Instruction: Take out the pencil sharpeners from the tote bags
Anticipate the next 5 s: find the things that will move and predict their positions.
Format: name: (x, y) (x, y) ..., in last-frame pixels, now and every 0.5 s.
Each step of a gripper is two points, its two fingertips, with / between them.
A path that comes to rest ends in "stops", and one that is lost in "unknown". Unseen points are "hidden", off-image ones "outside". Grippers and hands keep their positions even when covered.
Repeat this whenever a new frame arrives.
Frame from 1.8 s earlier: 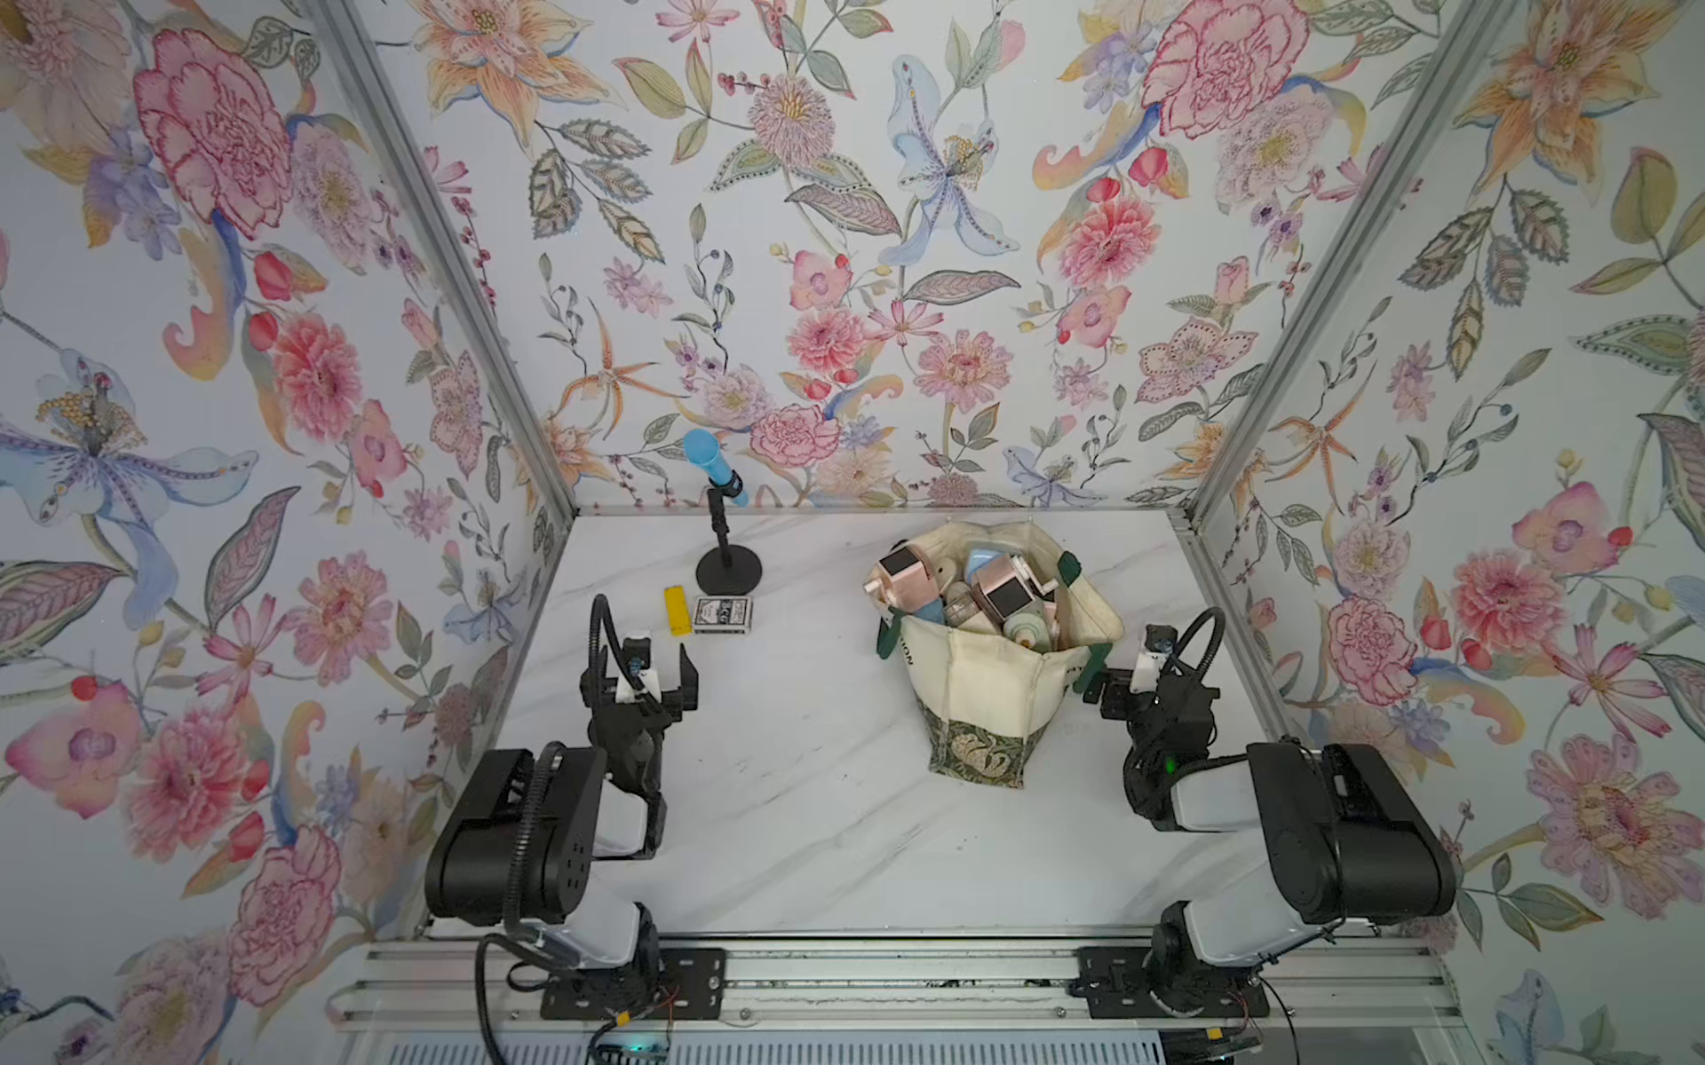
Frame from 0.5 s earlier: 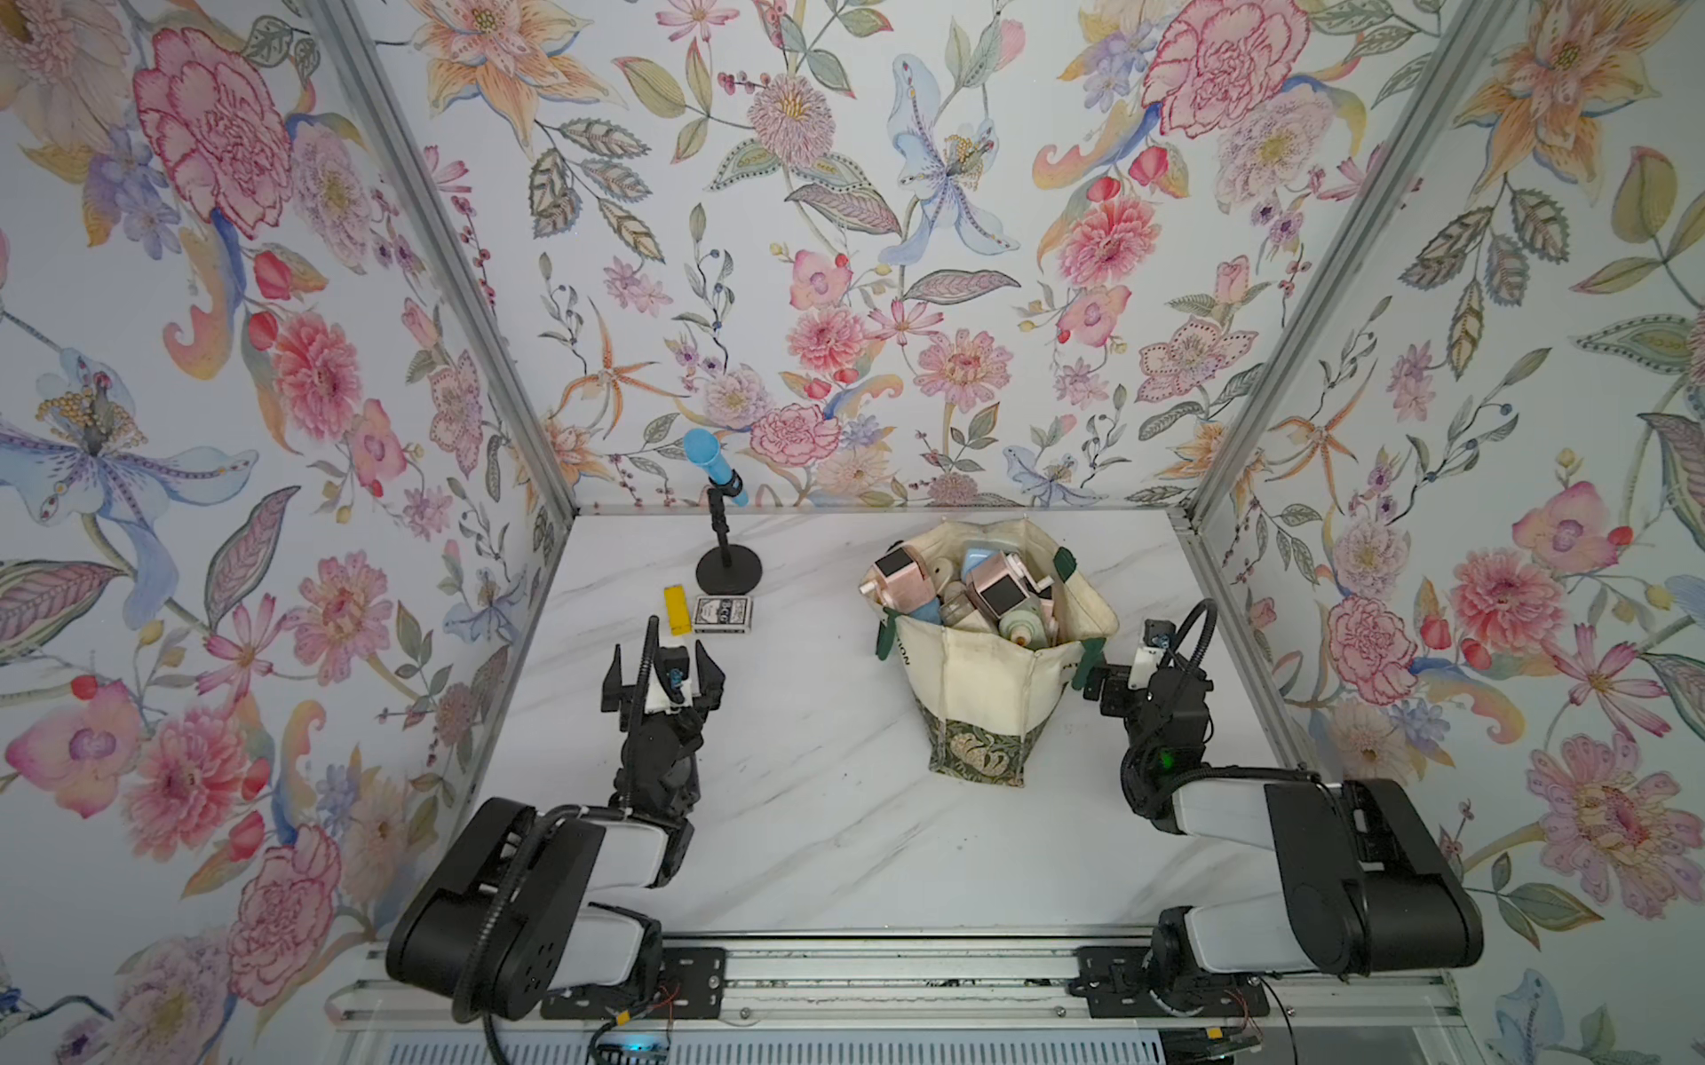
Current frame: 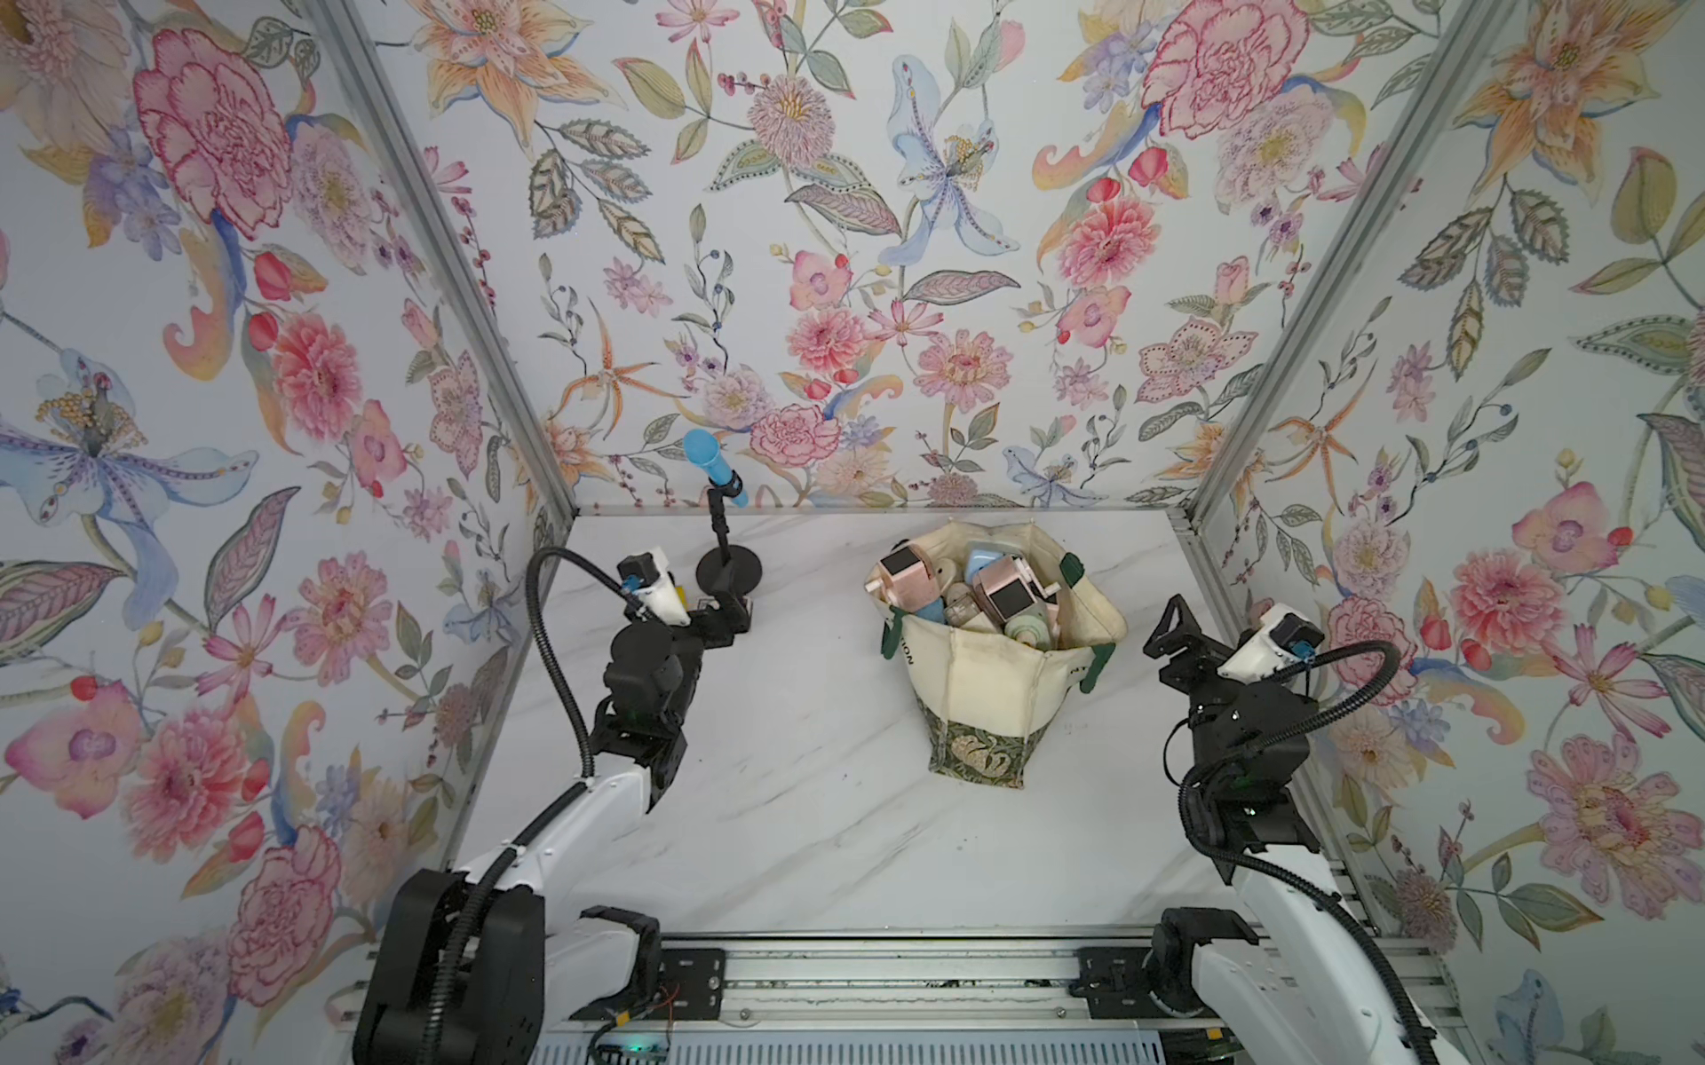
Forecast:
cream tote bag with green handles: (999, 652) (994, 652) (994, 652) (994, 652) (994, 651) (987, 653) (948, 646) (897, 633) (888, 626) (875, 625) (849, 651)
pink boxy pencil sharpener: (1012, 591) (1010, 591) (1011, 591) (1012, 591) (1016, 593) (1011, 595) (992, 621) (968, 656) (954, 646) (932, 635) (898, 644)
pink pencil sharpener with crank: (908, 578) (908, 578) (912, 577) (915, 576) (923, 572) (924, 576) (917, 598) (910, 621) (897, 607) (872, 600) (829, 626)
pale green pencil sharpener: (1028, 628) (1028, 628) (1028, 628) (1028, 628) (1030, 630) (1025, 636) hidden hidden hidden (938, 668) (920, 676)
robot's left gripper: (677, 576)/(736, 566) (833, 545)/(880, 544) (858, 584)/(901, 584) (876, 598)/(905, 598) (896, 593)/(897, 593) (895, 595)/(896, 595) (875, 551)/(876, 551) (842, 532)/(843, 532) (822, 525)/(822, 525) (817, 522)/(818, 522) (738, 579)/(739, 578)
robot's right gripper: (1174, 598)/(1239, 631) (1100, 594)/(1158, 615) (1089, 604)/(1145, 624) (1086, 605)/(1141, 624) (1082, 606)/(1136, 624) (1069, 614)/(1120, 630) (1049, 623)/(1087, 636) (1027, 633)/(1063, 646) (994, 664)/(1020, 673) (974, 680)/(975, 680) (931, 676)/(932, 676)

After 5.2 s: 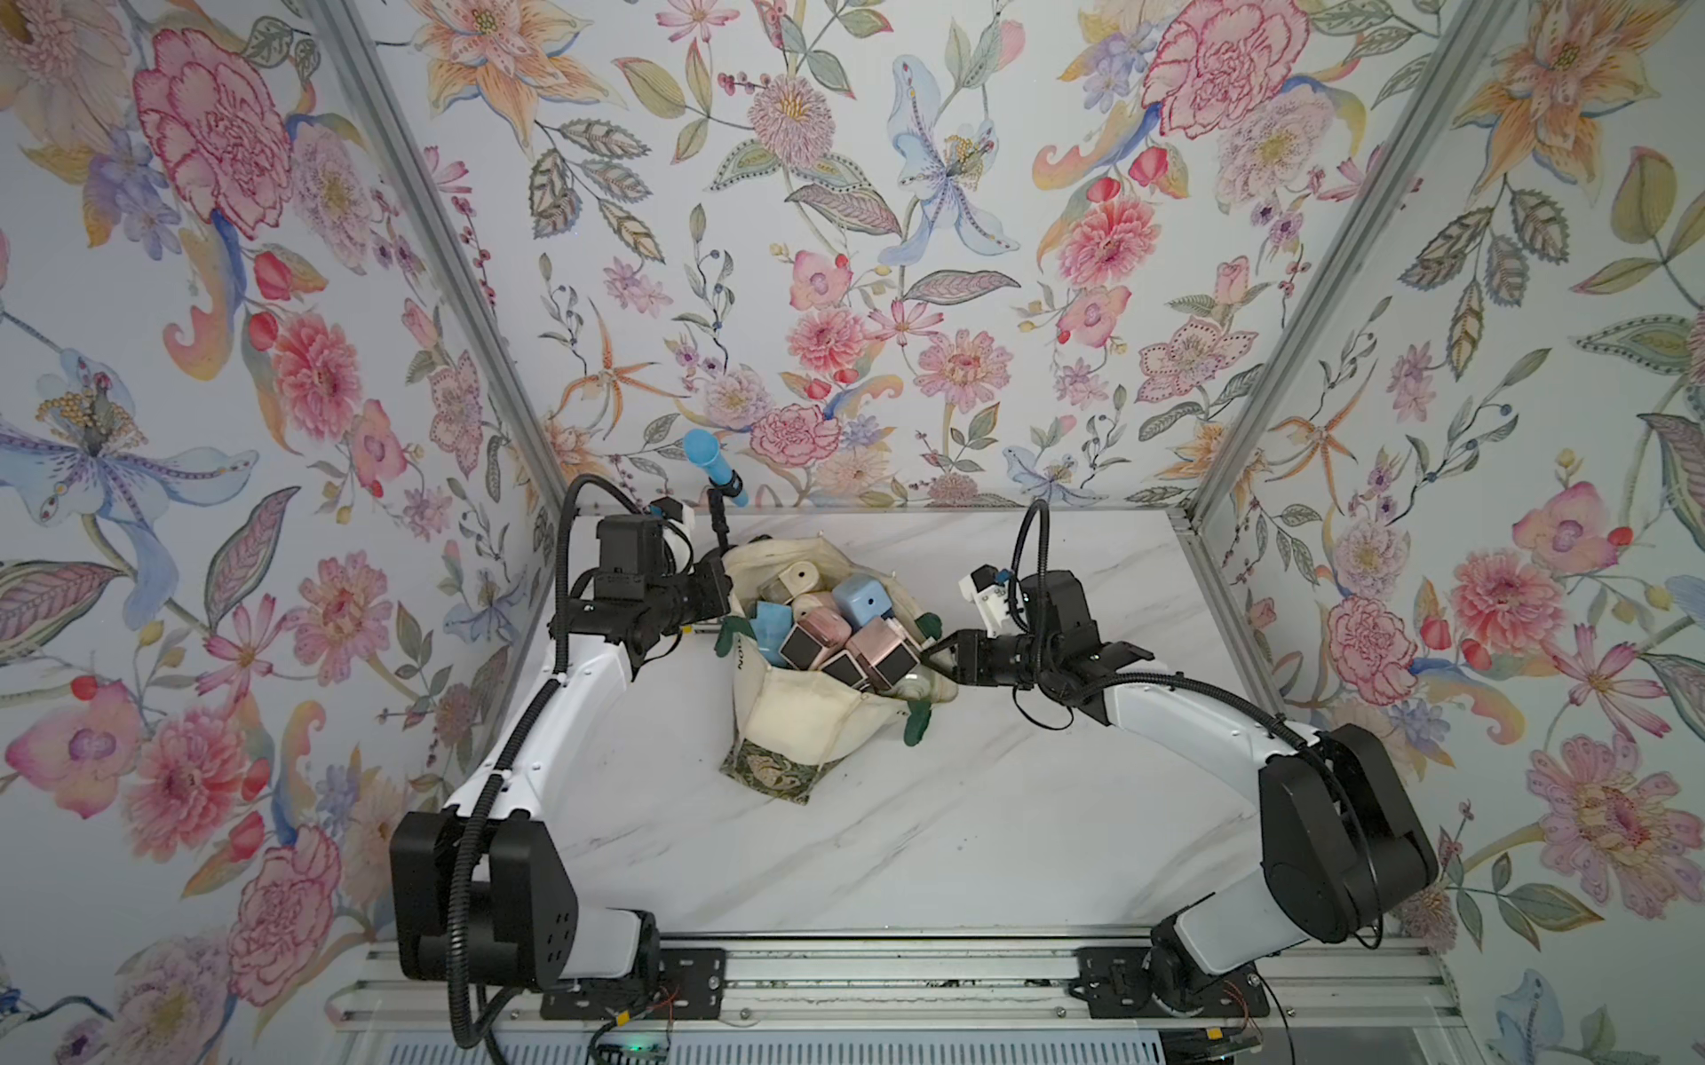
pink boxy pencil sharpener: (882, 652) (876, 650) (874, 650) (872, 648) (869, 645) (888, 634) (956, 593) (1002, 579) (986, 567) (962, 551) (951, 559)
robot's left gripper: (730, 582)/(730, 582) (716, 594)/(716, 593) (710, 597)/(711, 597) stops
robot's right gripper: (920, 658)/(935, 660) (930, 641)/(969, 638) (888, 657)/(928, 669) (853, 638)/(889, 653) (850, 644)/(875, 653) (868, 647)/(897, 644) (928, 604)/(954, 600) (997, 575)/(1028, 578) (967, 568)/(997, 570) (945, 558)/(974, 559) (934, 560)/(967, 559)

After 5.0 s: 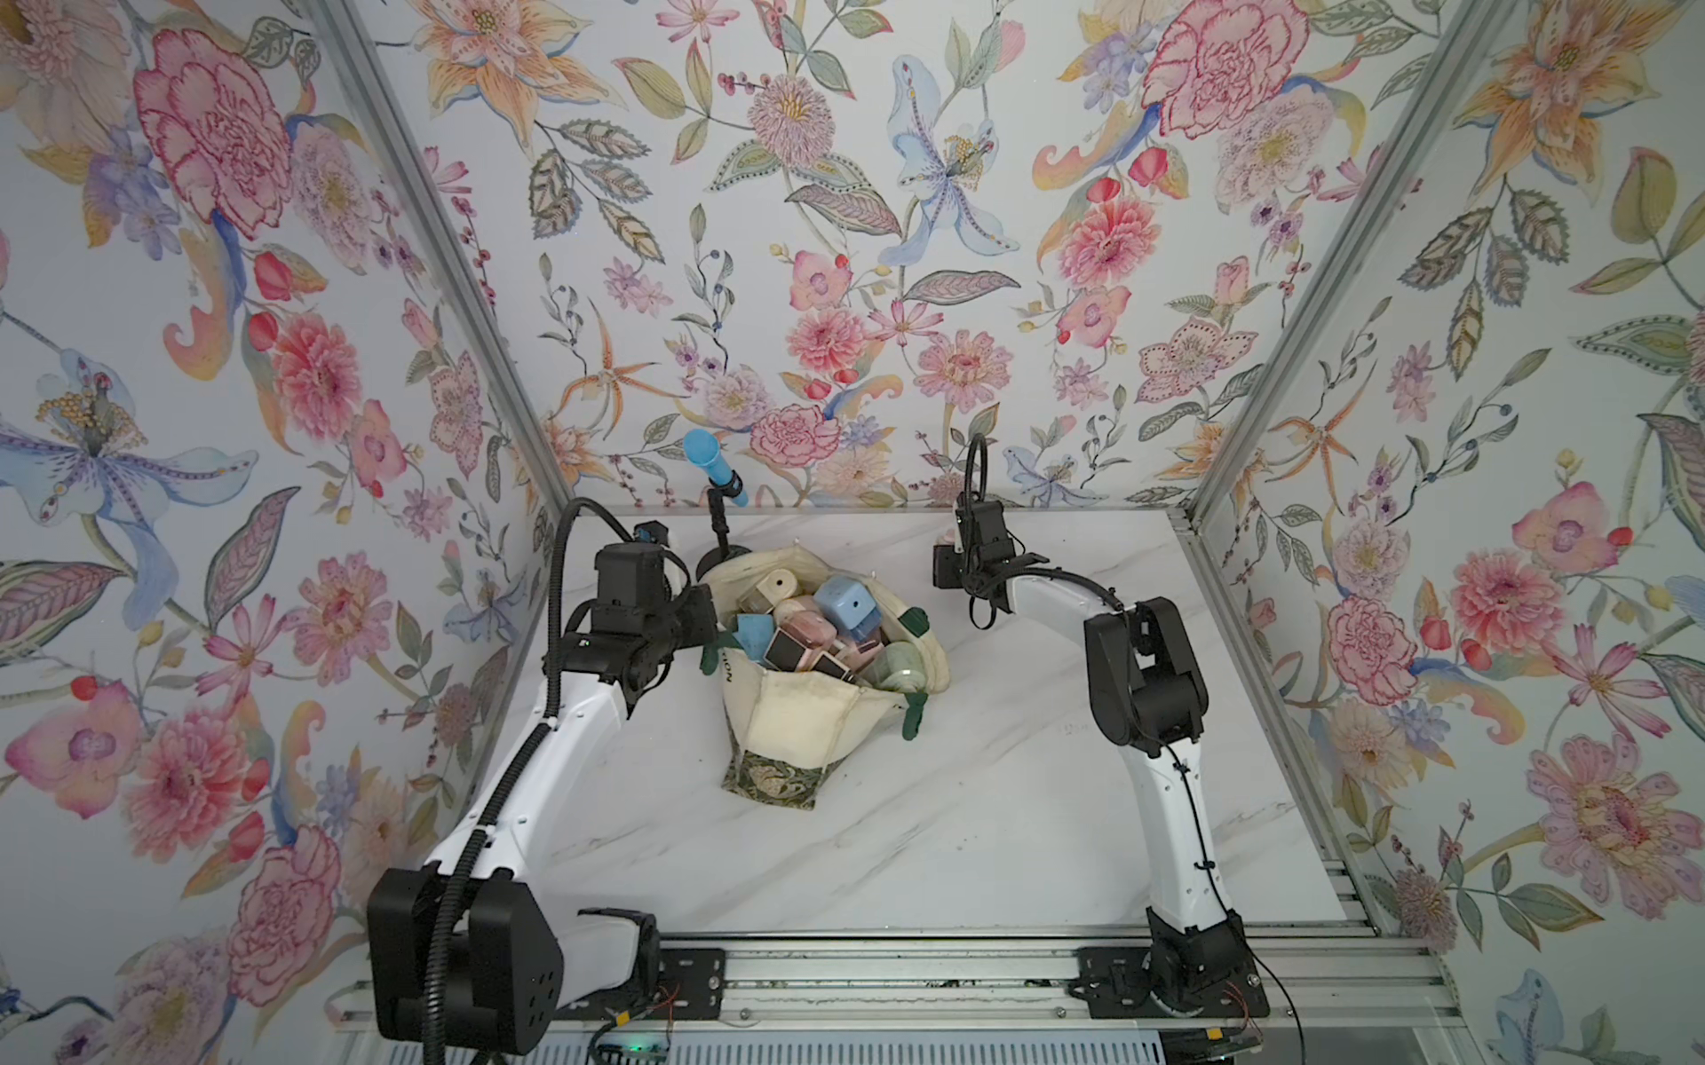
cream tote bag with green handles: (826, 676) (826, 676) (824, 676) (822, 676) (823, 676) (817, 676) (765, 677) stops
pink pencil sharpener with crank: (789, 650) (789, 650) (789, 650) (789, 650) (789, 650) (786, 650) (750, 659) (749, 667) (762, 670) stops
pale green pencil sharpener: (898, 668) (898, 668) (896, 668) (894, 668) (900, 668) (895, 670) (820, 703) (803, 726) (809, 733) stops
robot's right gripper: (934, 560)/(967, 559) (918, 570)/(961, 567) (947, 547)/(999, 547) (895, 581)/(940, 571) (918, 641)/(957, 633) (917, 659)/(919, 658) (840, 709)/(841, 708) (829, 731)/(849, 704) (793, 658)/(817, 618) (739, 642)/(764, 607) (742, 666)/(767, 627)

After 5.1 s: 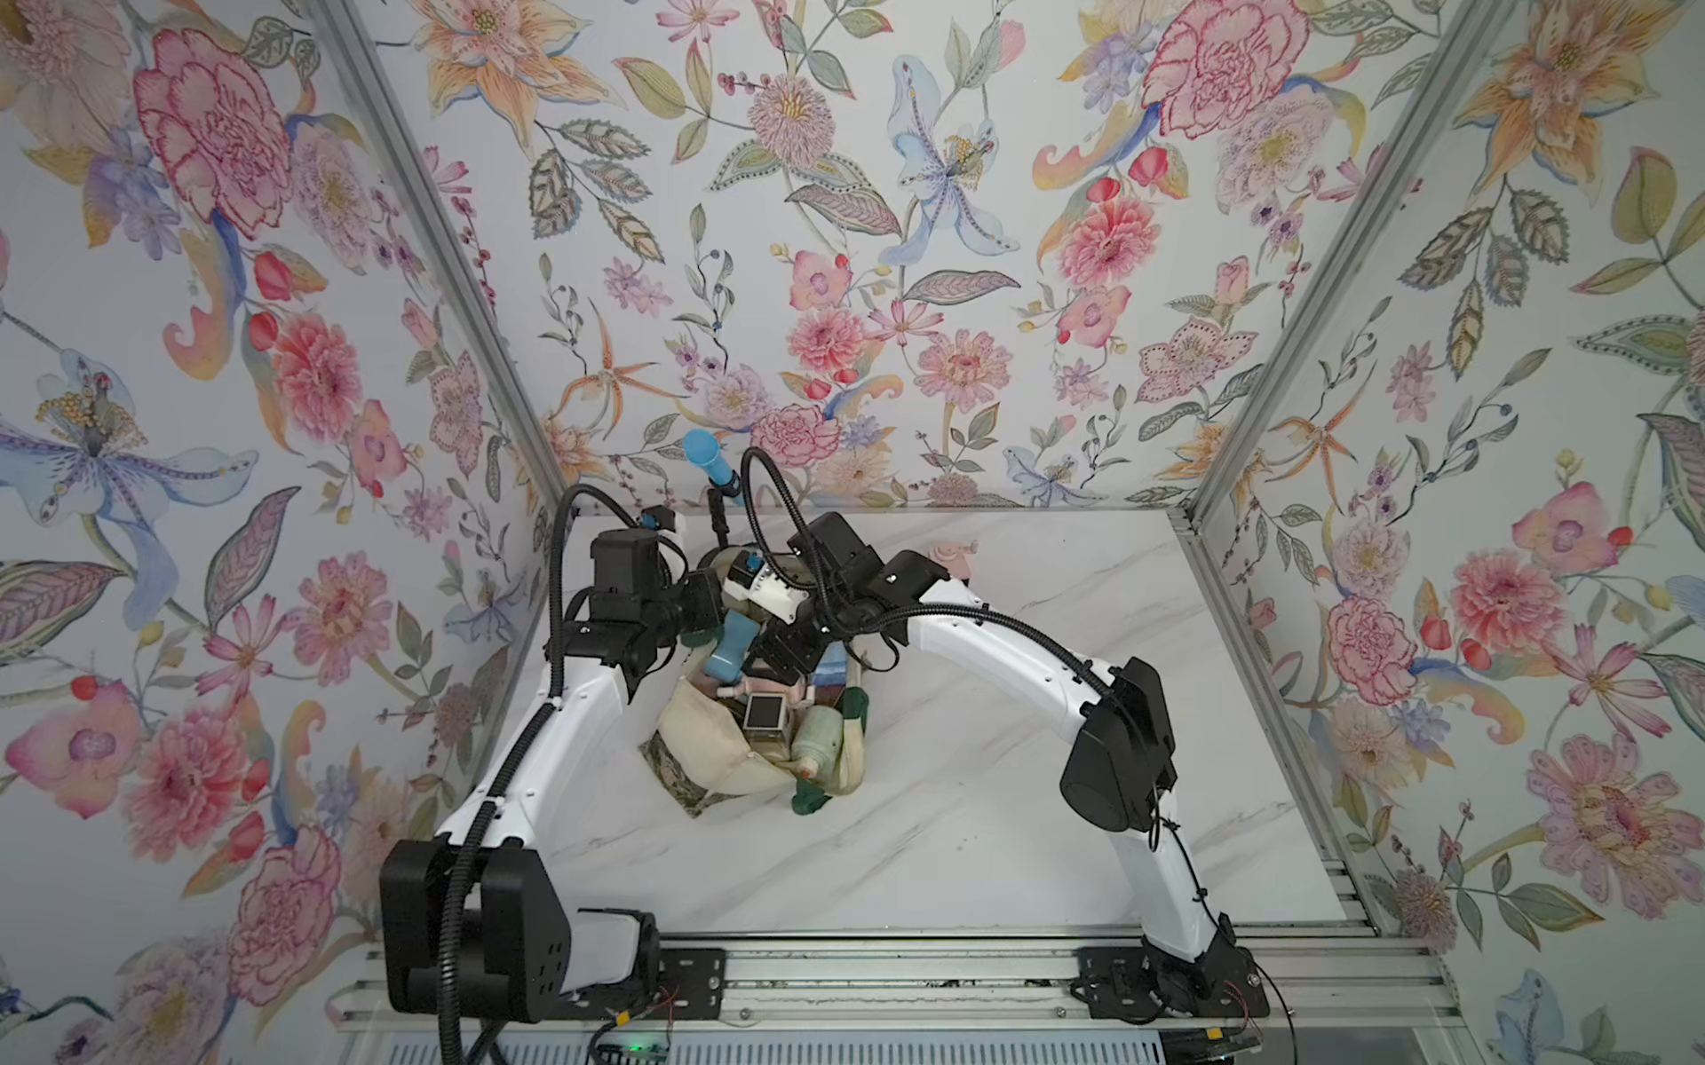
pink pencil sharpener with crank: (770, 679) (775, 682) (782, 688) (790, 694) (791, 696) (791, 698) (791, 695) (844, 620) (989, 563) (1012, 548) (1004, 556)
robot's right gripper: (744, 672)/(769, 632) (754, 683)/(773, 648) (763, 696)/(784, 657) (768, 698)/(792, 661) (776, 719)/(799, 682) (780, 714)/(798, 682) (792, 711)/(811, 678) (853, 633)/(879, 607) (997, 538)/(1031, 539) (999, 535)/(1030, 539) (989, 546)/(1019, 550)

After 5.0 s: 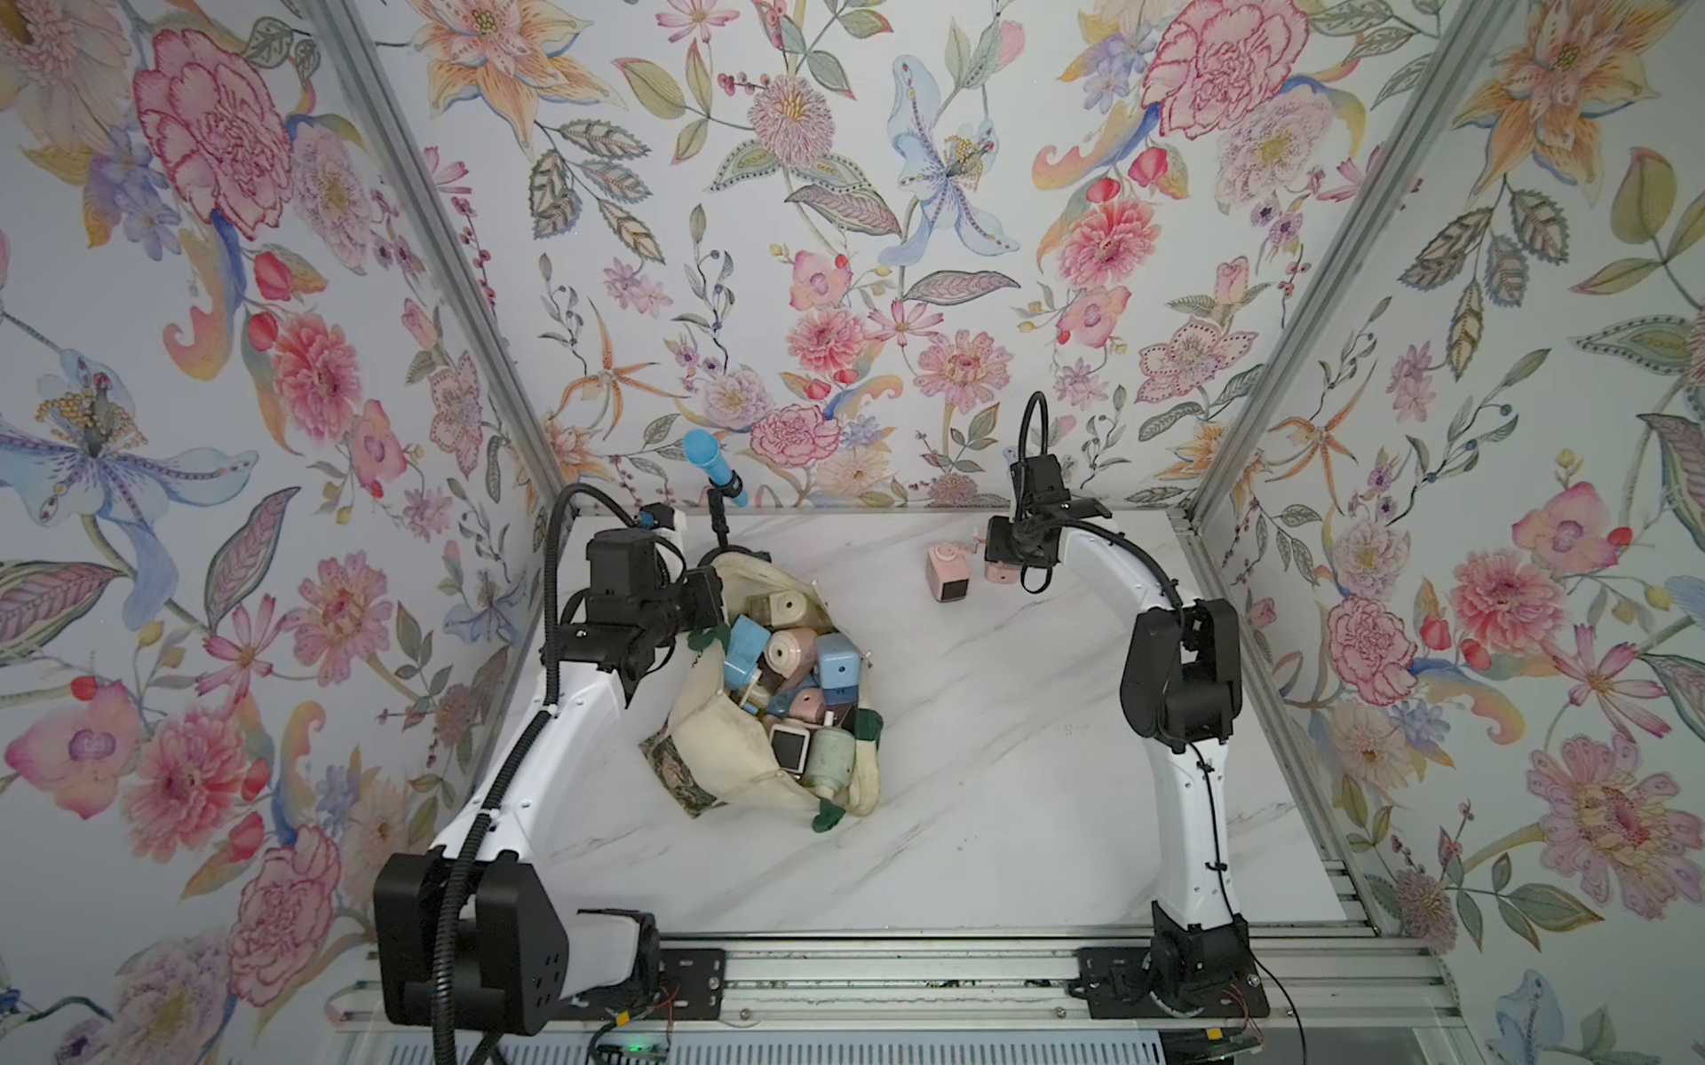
robot's right gripper: (989, 546)/(1019, 550) (969, 558)/(999, 561) (964, 556)/(1000, 559) (949, 508)/(992, 507) (856, 601)/(900, 580) (802, 697)/(839, 665) (806, 696)/(846, 668) (818, 671)/(866, 646) (825, 663)/(877, 644) (822, 687)/(871, 668) (820, 707)/(866, 689)

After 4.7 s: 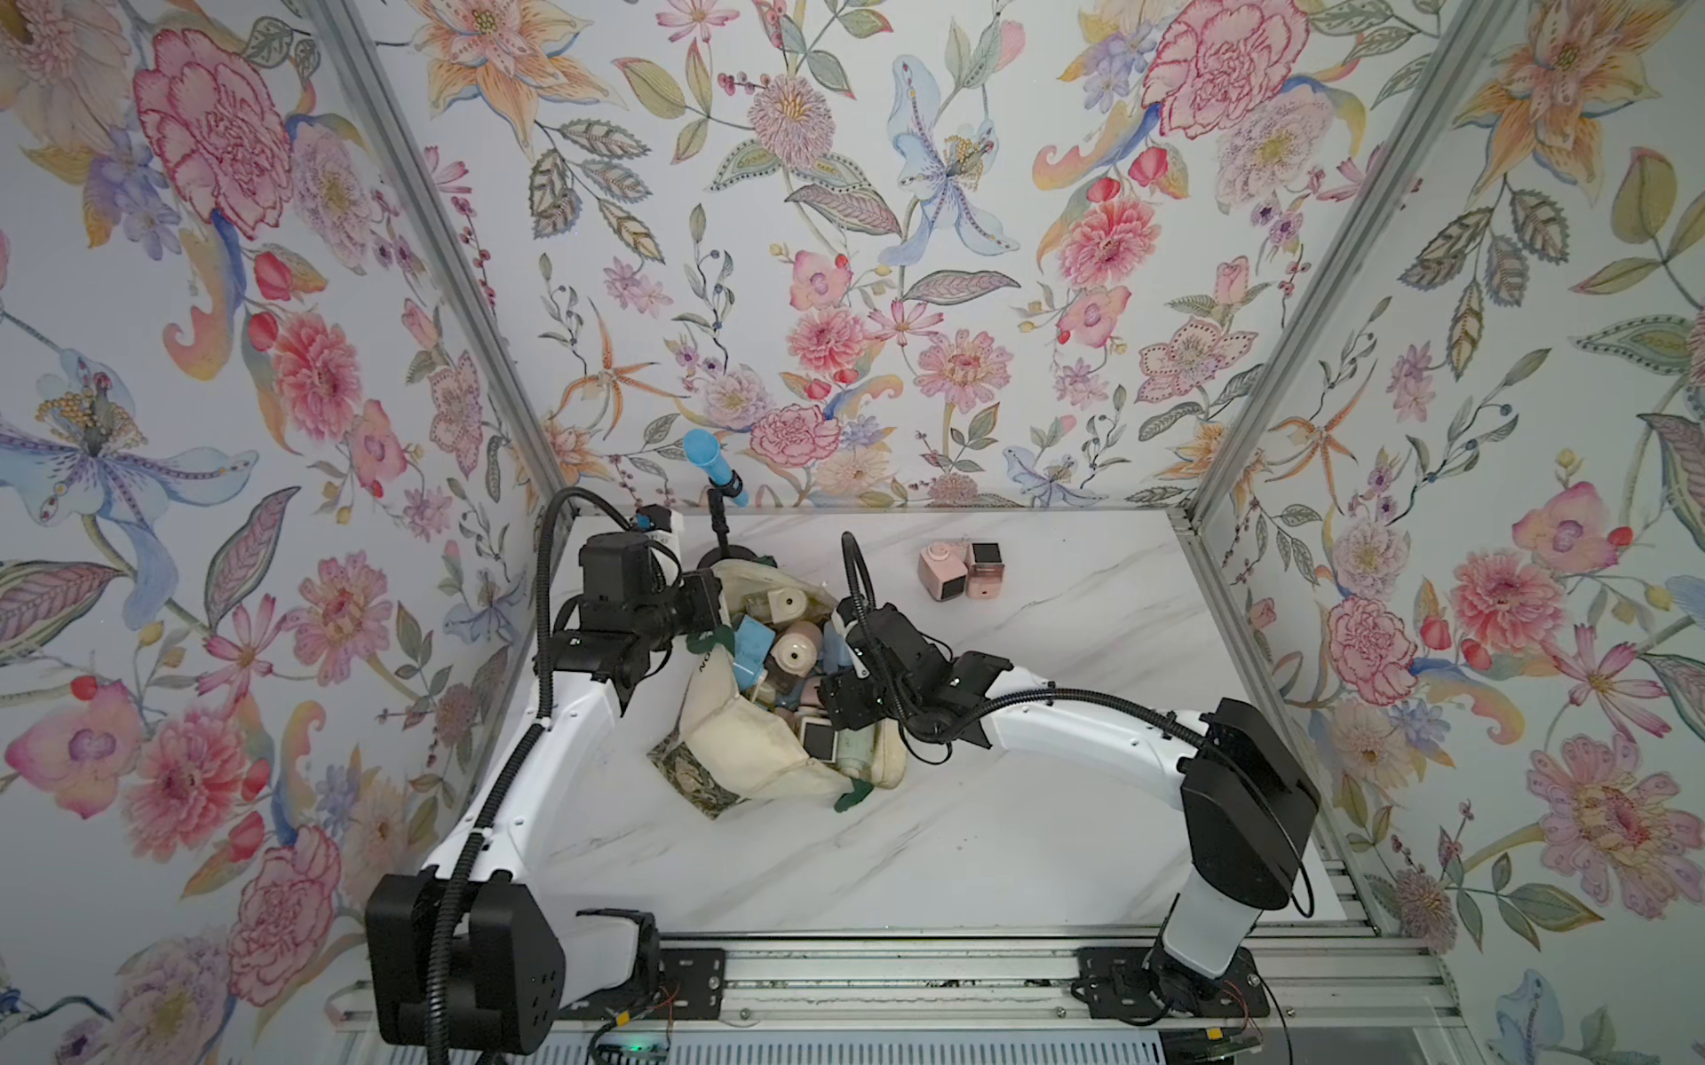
pale green pencil sharpener: (855, 745) (857, 748) (858, 751) (855, 749) (848, 742) (844, 738) (858, 722) (903, 664) (999, 613) (1045, 584) (1026, 580)
robot's right gripper: (819, 696)/(866, 678) (824, 711)/(870, 693) (842, 717)/(888, 703) (847, 735)/(881, 730) (825, 735)/(864, 731) (827, 728)/(861, 722) (846, 694)/(878, 686) (881, 656)/(910, 647) (1022, 571)/(1053, 579) (1055, 567)/(1086, 582) (1014, 555)/(1045, 562)

